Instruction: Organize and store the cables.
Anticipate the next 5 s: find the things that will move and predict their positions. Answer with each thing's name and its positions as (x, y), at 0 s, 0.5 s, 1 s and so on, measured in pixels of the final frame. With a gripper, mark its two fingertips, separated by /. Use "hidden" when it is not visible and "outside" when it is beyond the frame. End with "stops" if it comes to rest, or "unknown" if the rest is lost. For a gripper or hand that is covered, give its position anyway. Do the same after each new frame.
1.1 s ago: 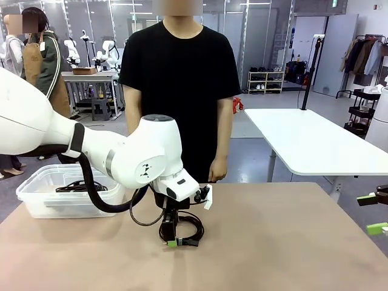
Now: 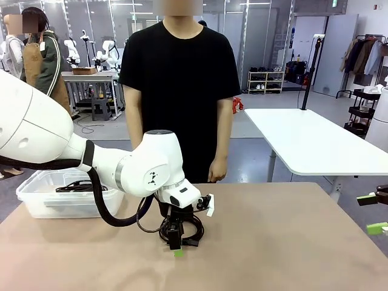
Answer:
coiled black cable: (181, 229) (181, 230) (180, 230) (175, 205) (171, 195) (169, 190) (138, 182) (101, 173) (71, 168) (75, 178) (79, 190)
robot's left gripper: (180, 253)/(182, 233) (180, 251)/(181, 239) (180, 247)/(181, 244) (175, 223)/(175, 220) (169, 210)/(170, 207) (167, 209)/(168, 206) (117, 174)/(119, 172) (64, 168)/(66, 165) (67, 183)/(69, 181) (67, 188)/(71, 181) (64, 187)/(70, 178)

